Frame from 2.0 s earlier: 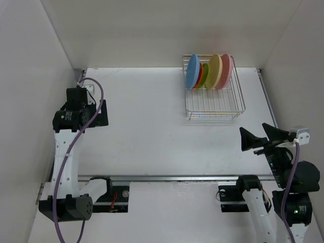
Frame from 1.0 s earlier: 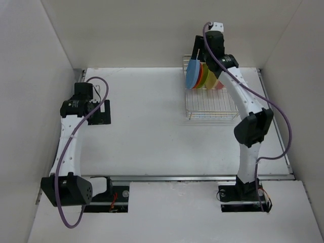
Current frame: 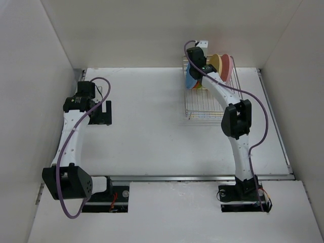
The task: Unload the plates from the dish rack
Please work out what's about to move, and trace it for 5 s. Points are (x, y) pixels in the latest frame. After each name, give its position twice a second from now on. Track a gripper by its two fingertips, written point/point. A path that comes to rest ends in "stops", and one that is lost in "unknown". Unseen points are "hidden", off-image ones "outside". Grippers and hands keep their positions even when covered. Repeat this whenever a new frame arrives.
blue plate: (192, 71) (190, 51) (147, 89) (136, 116) (137, 121) stops
small orange plate: (197, 75) (196, 75) (196, 75) (196, 75) (196, 75) (196, 75) (196, 75) (199, 68) (195, 59) (144, 105) (125, 121)
robot's left gripper: (87, 124)/(108, 124) (88, 124)/(109, 124) (87, 124)/(108, 123) (87, 125)/(108, 124) (87, 125)/(108, 124) (87, 124)/(108, 123) (87, 124)/(109, 123) (87, 124)/(109, 123) (91, 119)/(112, 120) (109, 114)/(126, 118) (119, 124)/(121, 124)
robot's right gripper: (198, 67)/(200, 68) (205, 50)/(205, 50) (160, 74)/(160, 74) (148, 112)/(148, 112) (150, 110)/(157, 109) (197, 56)/(206, 58) (199, 73)/(206, 74) (205, 75)/(205, 75) (212, 50)/(212, 50) (152, 107)/(152, 107) (141, 116)/(141, 116)

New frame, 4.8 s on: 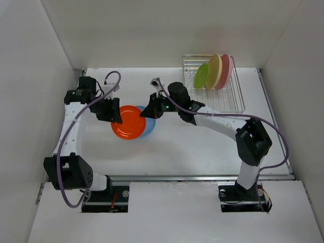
small orange plate: (129, 123) (118, 118) (101, 114) (95, 112) (97, 113) stops
small green plate: (201, 76) (201, 76) (201, 76) (201, 76) (203, 75) (204, 67) (174, 79) (135, 114) (125, 118) (99, 108) (98, 112)
robot's left gripper: (115, 121)/(122, 122) (115, 123)/(116, 123) (86, 117)/(88, 116) (90, 117)/(91, 116) (87, 125)/(94, 119) (81, 121)/(93, 112) (93, 112)/(107, 109) (110, 121)/(122, 122) (117, 125)/(118, 125) (91, 116)/(93, 115) (85, 121)/(90, 116)
robot's right gripper: (141, 115)/(141, 115) (138, 114)/(142, 112) (162, 83)/(173, 84) (200, 66)/(211, 69) (207, 75)/(210, 76) (216, 67)/(216, 67) (180, 73)/(180, 73) (137, 113)/(138, 113) (136, 115)/(136, 115) (135, 108)/(144, 105) (139, 109)/(148, 106)

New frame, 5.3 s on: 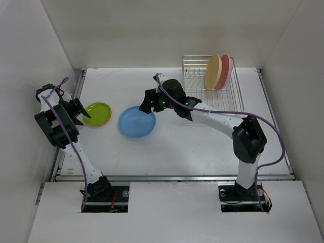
yellow plate: (213, 72) (213, 72) (213, 72) (216, 64) (210, 44) (154, 86) (136, 118) stops
pink plate: (224, 72) (224, 72) (224, 72) (223, 72) (222, 72) (222, 72) (222, 72) (222, 72) (222, 72) (222, 72) (224, 64)
robot's left gripper: (84, 123)/(91, 117) (80, 121)/(89, 115) (75, 120)/(87, 115) (79, 118)/(91, 114) (80, 120)/(93, 116) (80, 126)/(95, 122) stops
robot's right gripper: (139, 108)/(149, 106) (180, 76)/(193, 79) (209, 65)/(222, 69) (220, 74)/(222, 75) (229, 47)/(231, 48) (148, 99)/(149, 98) (144, 114)/(150, 113) (153, 117)/(163, 114) (206, 56)/(222, 59) (221, 73)/(230, 76) (241, 66)/(241, 66)

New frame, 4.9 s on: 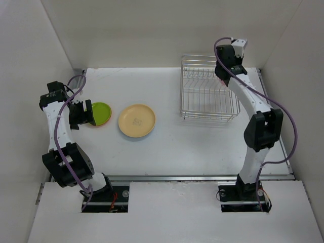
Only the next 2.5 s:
pink plate: (227, 67) (183, 72) (138, 115) (137, 123) stops
robot's left gripper: (80, 128)/(95, 124) (81, 127)/(96, 123) (80, 129)/(95, 125) (80, 129)/(95, 126) (66, 128)/(86, 122) (54, 129)/(77, 120)
robot's right gripper: (240, 68)/(240, 68) (186, 61)/(186, 61) (151, 115)/(152, 115) (150, 113)/(158, 110) (195, 82)/(214, 84) (257, 104)/(272, 117)

